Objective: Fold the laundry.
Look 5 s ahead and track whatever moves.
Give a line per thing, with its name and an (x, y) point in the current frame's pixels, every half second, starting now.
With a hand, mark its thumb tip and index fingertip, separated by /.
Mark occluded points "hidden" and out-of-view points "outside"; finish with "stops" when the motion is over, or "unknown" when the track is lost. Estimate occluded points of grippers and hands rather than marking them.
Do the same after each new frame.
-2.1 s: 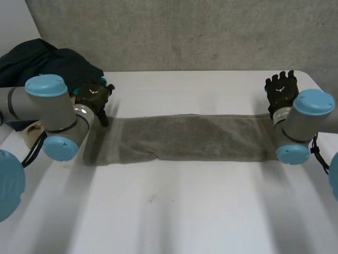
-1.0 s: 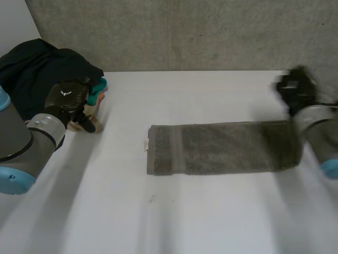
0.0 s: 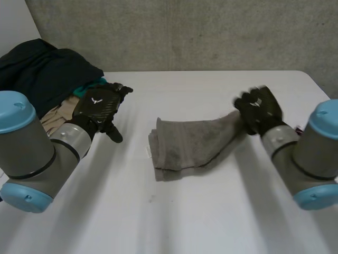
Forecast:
grey towel: (193, 145) (177, 149) (178, 149) (178, 149) (198, 139) (301, 98) (310, 106) stops
dark navy shorts: (43, 79) (43, 79) (43, 79) (43, 79) (43, 79) (43, 79) (43, 79) (45, 81) (76, 70) (145, 100) (177, 162)
left robot hand: (119, 140)/(132, 91) (133, 126)/(144, 75) (158, 160)/(165, 117) (150, 134)/(175, 78) (167, 160)/(211, 99) (170, 150)/(210, 85) (164, 141)/(199, 76) (68, 107)/(76, 72) (51, 63)/(54, 47) (102, 71)/(109, 41) (131, 134)/(139, 89)
right robot hand: (247, 127)/(236, 107) (190, 146)/(177, 98) (201, 162)/(192, 122) (218, 149)/(210, 104) (221, 157)/(217, 135) (320, 102)/(322, 87) (332, 100)/(337, 79) (261, 140)/(250, 100) (241, 150)/(226, 101) (253, 140)/(241, 92) (256, 136)/(244, 95)

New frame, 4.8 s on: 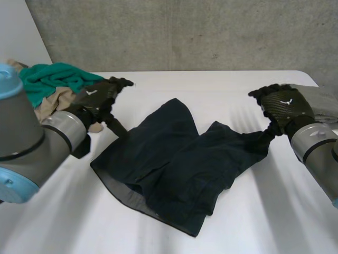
dark navy shorts: (177, 165) (178, 157) (178, 150) (175, 135) (166, 145) (164, 147) (166, 142) (177, 131) (184, 120) (169, 108) (171, 128)
left robot hand: (125, 135)/(132, 84) (141, 133)/(148, 97) (157, 131)/(165, 110) (148, 117)/(156, 94) (135, 131)/(143, 85) (98, 143)/(113, 100) (106, 146)/(115, 125) (110, 120)/(118, 101) (110, 98)/(120, 78) (113, 114)/(124, 96) (103, 164)/(115, 148)
right robot hand: (261, 139)/(249, 94) (249, 131)/(237, 97) (236, 124)/(225, 99) (242, 96)/(233, 74) (236, 89)/(233, 45) (199, 191)/(195, 140) (189, 193)/(182, 166) (222, 129)/(215, 111) (251, 78)/(242, 61) (234, 92)/(225, 76) (238, 141)/(225, 125)

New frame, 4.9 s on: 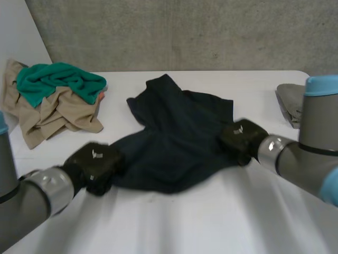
dark navy shorts: (172, 139) (170, 84) (172, 71) (177, 112) (177, 114) (177, 118) (177, 124) (177, 71) (165, 94) (169, 172) (168, 187)
left robot hand: (108, 186)/(121, 169) (82, 75)/(88, 64) (84, 56)/(89, 44) (119, 147)/(130, 128) (119, 127)/(131, 108) (117, 111)/(130, 91) (113, 100)/(125, 80) (82, 26)/(89, 20) (109, 105)/(120, 87) (109, 229)/(118, 217) (121, 205)/(131, 193)
right robot hand: (235, 160)/(221, 143) (252, 65)/(244, 54) (253, 43)/(247, 32) (235, 119)/(224, 101) (227, 156)/(218, 128) (226, 164)/(219, 133) (235, 129)/(228, 106) (262, 29)/(256, 24) (232, 85)/(225, 69) (242, 201)/(230, 186) (242, 213)/(228, 197)

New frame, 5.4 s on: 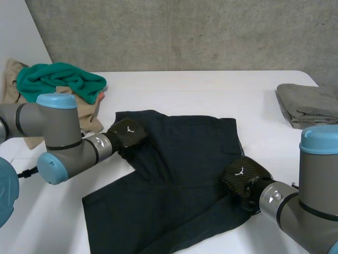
dark navy shorts: (167, 185) (157, 179) (156, 178) (153, 177) (151, 176) (151, 175) (152, 175) (163, 192) (151, 152) (149, 155) (192, 157)
left robot hand: (135, 156)/(145, 142) (98, 159)/(109, 142) (95, 165)/(110, 139) (86, 171)/(100, 148) (94, 213)/(110, 185) (112, 253)/(127, 236) (110, 253)/(121, 235) (95, 222)/(110, 200) (102, 115)/(110, 91) (104, 129)/(122, 90) (108, 137)/(125, 91)
right robot hand: (238, 201)/(224, 184) (234, 198)/(218, 180) (232, 195)/(216, 175) (230, 191)/(213, 169) (226, 180)/(210, 159) (228, 169)/(215, 149) (231, 167)/(218, 147) (246, 196)/(232, 175) (204, 111)/(194, 86) (220, 142)/(209, 116) (276, 150)/(264, 131)

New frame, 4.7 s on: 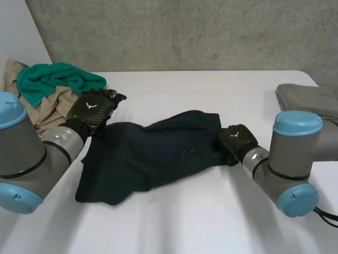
dark navy shorts: (148, 155) (222, 159) (193, 170) (195, 170) (196, 171) (223, 128) (250, 85) (277, 42) (310, 101) stops
left robot hand: (102, 135)/(125, 98) (111, 139)/(125, 86) (124, 132)/(139, 77) (167, 170)/(183, 127) (155, 147)/(172, 94) (163, 135)/(187, 76) (170, 124)/(201, 58) (177, 113)/(215, 39) (183, 134)/(220, 68) (170, 98)/(202, 18) (102, 98)/(113, 41)
right robot hand: (226, 160)/(217, 143) (309, 143)/(296, 123) (177, 164)/(157, 128) (220, 166)/(205, 125) (234, 150)/(212, 101) (256, 117)/(240, 76) (277, 85)/(268, 51) (298, 53)/(296, 26) (330, 116)/(327, 93) outside outside

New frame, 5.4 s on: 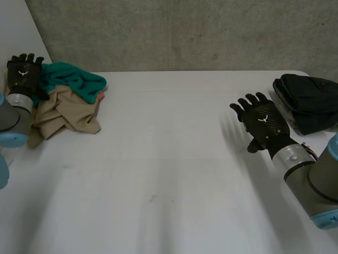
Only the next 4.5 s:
green towel: (60, 83) (62, 68) (110, 95) (143, 140) (156, 158) (157, 156) (169, 157) (183, 161) (181, 163) (181, 146)
tan shorts: (50, 107) (46, 89) (51, 108) (51, 105) stops
left robot hand: (48, 98)/(41, 59) (32, 56)/(29, 37) (92, 21)/(103, 8) (137, 84)/(152, 33) (115, 124)/(128, 64) (85, 127)/(93, 70) (94, 133)/(104, 81) (108, 146)/(124, 102) (109, 143)/(125, 95) (118, 130)/(136, 84)
right robot hand: (251, 150)/(231, 106) (251, 149)/(232, 104) (263, 138)/(248, 90) (260, 144)/(244, 95) (204, 163)/(189, 115) (164, 142)/(152, 109) (214, 129)/(205, 113) (282, 142)/(271, 127) (263, 158)/(251, 126) (235, 117)/(219, 88)

